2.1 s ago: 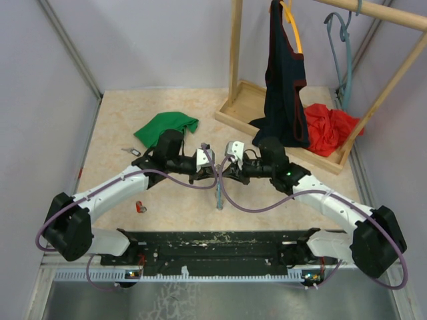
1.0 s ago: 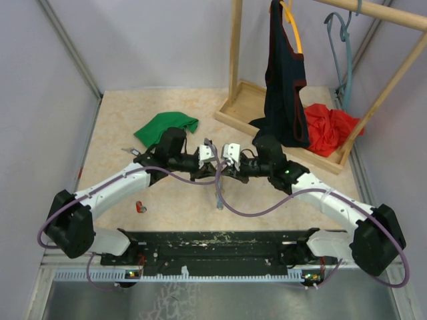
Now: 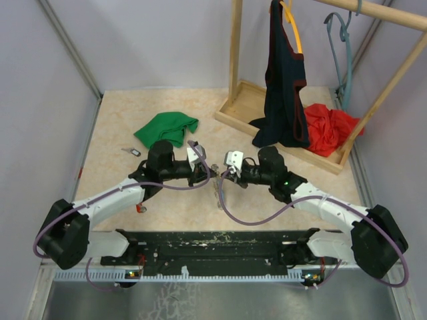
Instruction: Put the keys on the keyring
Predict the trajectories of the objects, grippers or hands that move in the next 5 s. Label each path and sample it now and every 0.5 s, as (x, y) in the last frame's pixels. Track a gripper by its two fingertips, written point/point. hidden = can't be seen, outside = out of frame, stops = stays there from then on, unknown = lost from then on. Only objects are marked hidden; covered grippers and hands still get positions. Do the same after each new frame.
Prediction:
robot's left gripper: (217, 175)/(217, 175) (218, 175)/(218, 175) (218, 175)/(218, 175) (215, 171)/(216, 175) (216, 170)/(217, 176) (219, 174)/(219, 175) (217, 171)/(217, 171) (214, 168)/(214, 168) (213, 168)/(213, 168) (211, 165)/(211, 167) (207, 165)/(209, 172)

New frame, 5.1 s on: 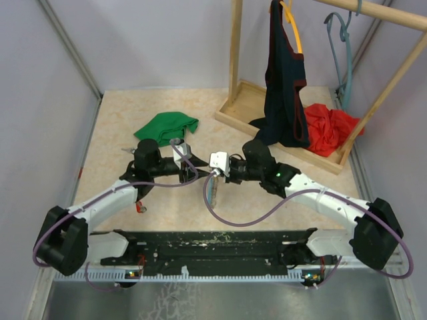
robot's left gripper: (208, 165)/(210, 173) (212, 169)/(212, 175) (212, 173)/(212, 173) (212, 169)/(212, 169) (212, 169)/(212, 169) (212, 168)/(212, 168) (212, 170)/(212, 170) (213, 174)/(213, 174) (213, 178)/(213, 178) (211, 172)/(212, 176) (204, 174)/(207, 177)
robot's right gripper: (215, 173)/(215, 172) (215, 174)/(215, 173) (216, 174)/(216, 173) (217, 170)/(217, 170) (216, 174)/(216, 173) (215, 172)/(215, 172) (220, 183)/(221, 177) (218, 175)/(220, 169) (214, 178)/(215, 173) stops

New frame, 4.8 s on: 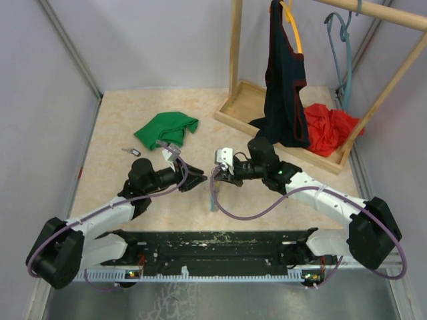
robot's left gripper: (204, 172)/(207, 176) (209, 173)/(210, 175) (210, 175)/(211, 177) (212, 177)/(213, 178) (213, 176)/(213, 176) (213, 173)/(213, 173) (212, 173)/(213, 175) (214, 176)/(214, 176) (213, 174)/(213, 174) (210, 169)/(210, 169) (210, 170)/(210, 170)
robot's right gripper: (214, 178)/(214, 177) (215, 179)/(215, 178) (214, 179)/(215, 178) (214, 179)/(214, 179) (215, 179)/(215, 178) (215, 179)/(215, 179) (215, 179)/(215, 179) (215, 179)/(215, 179) (215, 179)/(215, 179) (217, 185)/(217, 181) (216, 170)/(217, 166)

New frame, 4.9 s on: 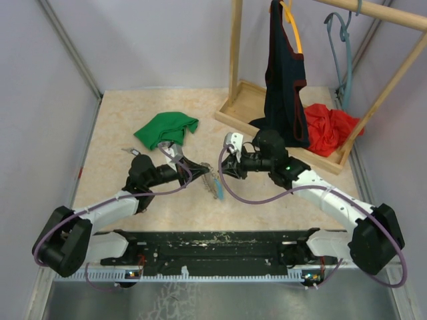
metal keyring with blue handle: (213, 182) (214, 183) (215, 185) (215, 183) (212, 186) (206, 190) (204, 191) (205, 190) (207, 188) (208, 185) (211, 184)
key with yellow tag: hidden hidden hidden hidden (218, 184) (218, 188) hidden (208, 187) (213, 187) hidden hidden
robot's left gripper: (209, 170)/(209, 170) (211, 170)/(211, 170) (211, 170)/(211, 170) (208, 166)/(210, 174) (209, 172)/(211, 179) (211, 172)/(212, 178) (212, 177)/(212, 177) (211, 176)/(211, 176) (209, 172)/(209, 172) stops
robot's right gripper: (218, 170)/(219, 166) (213, 169)/(213, 165) (213, 170)/(213, 170) (213, 167)/(213, 167) (216, 170)/(216, 169) (214, 176)/(215, 175) (213, 176)/(213, 176) (216, 170)/(217, 167) (214, 176)/(215, 173) stops

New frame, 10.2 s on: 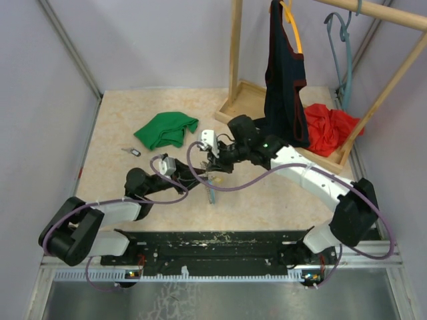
metal keyring with blue handle: (209, 183) (217, 183) (219, 185) (219, 187) (216, 190) (212, 189) (211, 191) stops
key with yellow tag: (216, 179) (218, 182) (223, 188) (223, 190) hidden hidden hidden (216, 188) (217, 188) (218, 187) hidden
robot's right gripper: (207, 170)/(207, 169) (212, 177)/(212, 176) stops

